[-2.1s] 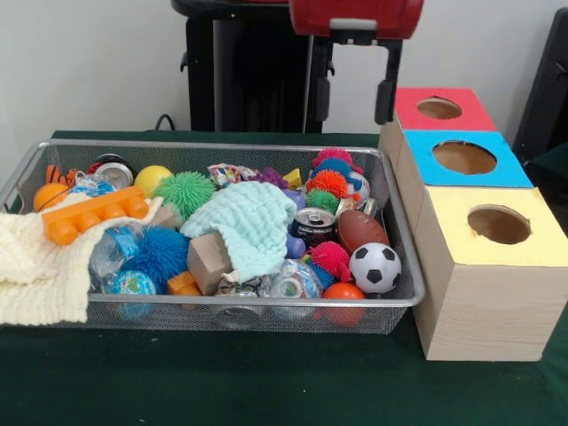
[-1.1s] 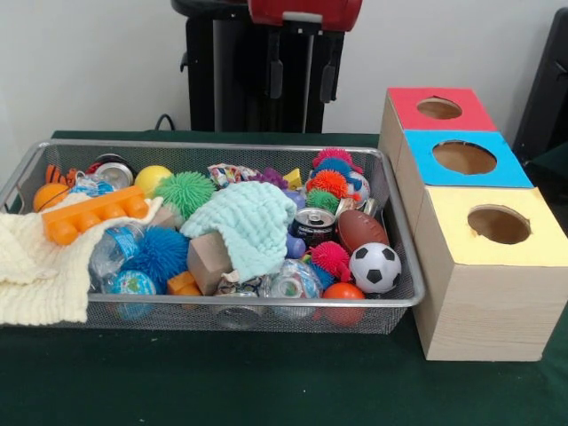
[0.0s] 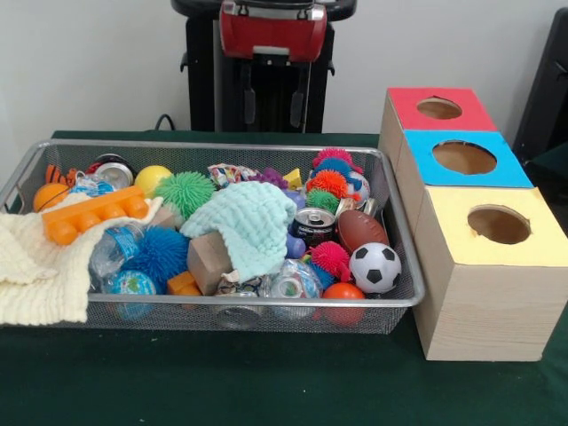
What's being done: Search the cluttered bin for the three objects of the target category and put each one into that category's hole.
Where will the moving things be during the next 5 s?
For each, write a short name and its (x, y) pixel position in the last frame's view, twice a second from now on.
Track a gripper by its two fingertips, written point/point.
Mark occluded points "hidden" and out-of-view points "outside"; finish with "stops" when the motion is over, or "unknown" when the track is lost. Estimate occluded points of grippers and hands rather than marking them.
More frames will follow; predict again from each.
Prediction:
gripper: (287, 121)/(250, 119) (267, 141)/(232, 139) (250, 147)/(216, 146) (255, 149)/(220, 149) (273, 163)/(239, 163) (283, 163)/(251, 164) (273, 156)/(242, 158) (254, 159)/(224, 160) (259, 166)/(228, 167) (282, 182)/(254, 185) (264, 184)/(236, 187)

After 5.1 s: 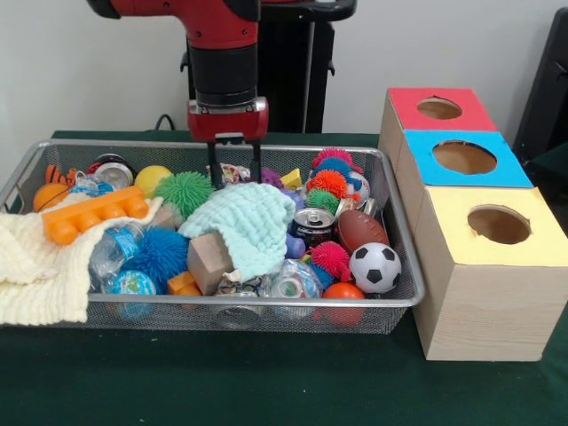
crumpled colorful paper: (233, 177) (233, 177) (233, 177) (233, 177) (233, 177) (233, 178) (233, 180) (234, 184) (234, 186) (233, 173) (233, 145)
gripper: (248, 184)/(219, 186) (228, 179)/(199, 180) (242, 177)/(214, 180) (247, 172)/(220, 174) (245, 167)/(218, 169) (248, 167)/(222, 171) (249, 171)/(224, 175) (249, 178)/(224, 181) (236, 183)/(236, 183) (238, 172)/(238, 172) (236, 133)/(236, 133)

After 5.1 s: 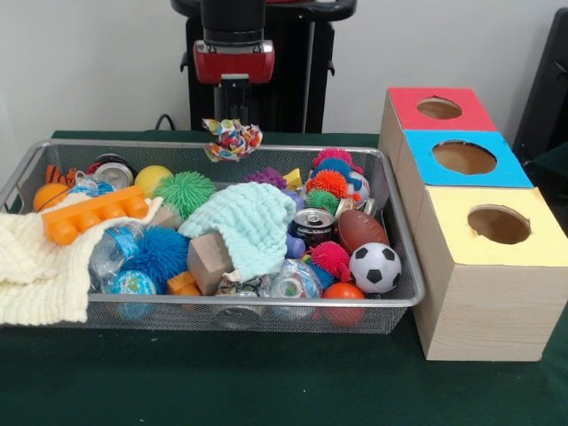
crumpled colorful paper: (233, 139) (257, 131) (333, 130) (381, 122) (397, 100) (414, 108) (423, 117) (425, 119) (437, 127) (468, 150) (492, 168)
gripper: (236, 129)/(236, 129) (251, 120)/(251, 120) (334, 120)/(334, 120) (384, 110)/(384, 110) (397, 91)/(397, 91) (420, 94)/(420, 94) (425, 117)/(425, 117) (427, 118)/(427, 118) (438, 122)/(438, 122) (477, 143)/(477, 143) (500, 158)/(500, 158)

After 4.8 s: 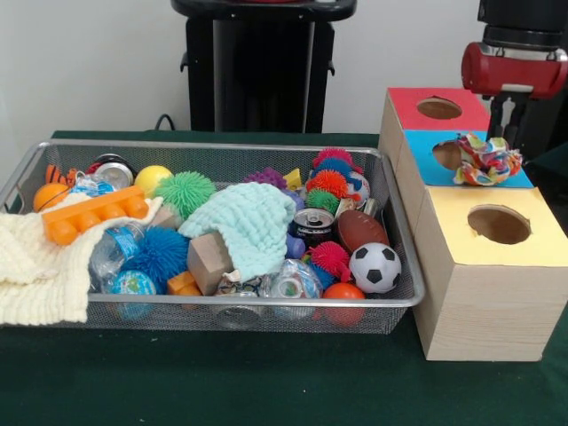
crumpled colorful paper: (487, 160) (498, 181) (506, 203) (505, 219) (500, 230) (496, 238) (495, 254) hidden hidden hidden hidden
gripper: (492, 153)/(492, 153) (506, 172)/(506, 172) (512, 196)/(512, 196) (512, 210)/(512, 210) (502, 229)/(502, 229) (495, 253)/(495, 253) (493, 268)/(493, 268) (501, 268)/(474, 267) (501, 268)/(474, 266) (487, 265)/(487, 265) (492, 257)/(492, 257)

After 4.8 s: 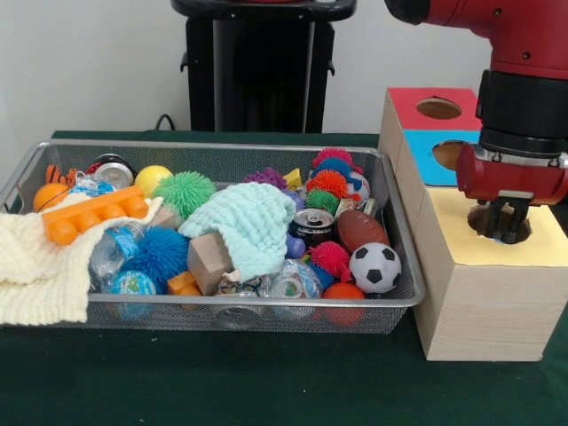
crumpled colorful paper: hidden (496, 253) (497, 236) hidden hidden hidden hidden hidden hidden hidden hidden
gripper: (491, 260)/(491, 260) (492, 247)/(492, 247) (499, 228)/(499, 228) (515, 213)/(497, 212) (540, 200)/(497, 197) (541, 194)/(496, 191) (447, 179)/(399, 176) (359, 165)/(313, 160) (340, 157)/(295, 153) (271, 165)/(226, 163) (175, 162)/(133, 159)

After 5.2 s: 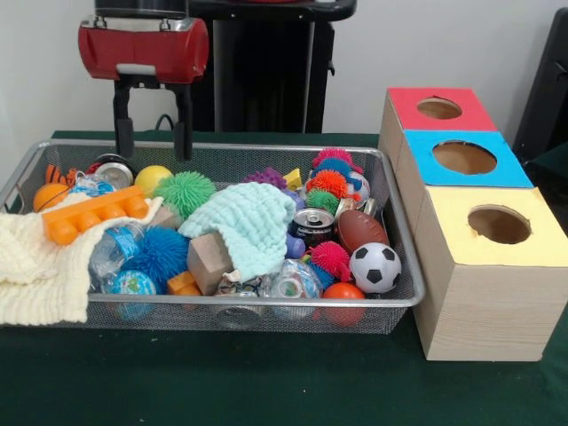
gripper: (168, 160)/(126, 156) (198, 163)/(154, 161) (216, 180)/(173, 180) (252, 192)/(211, 192) (303, 204)/(265, 207) (301, 218)/(264, 221) (289, 234)/(251, 237) (310, 244)/(274, 249) (320, 248)/(285, 253) (317, 252)/(283, 257) (308, 254)/(275, 259)

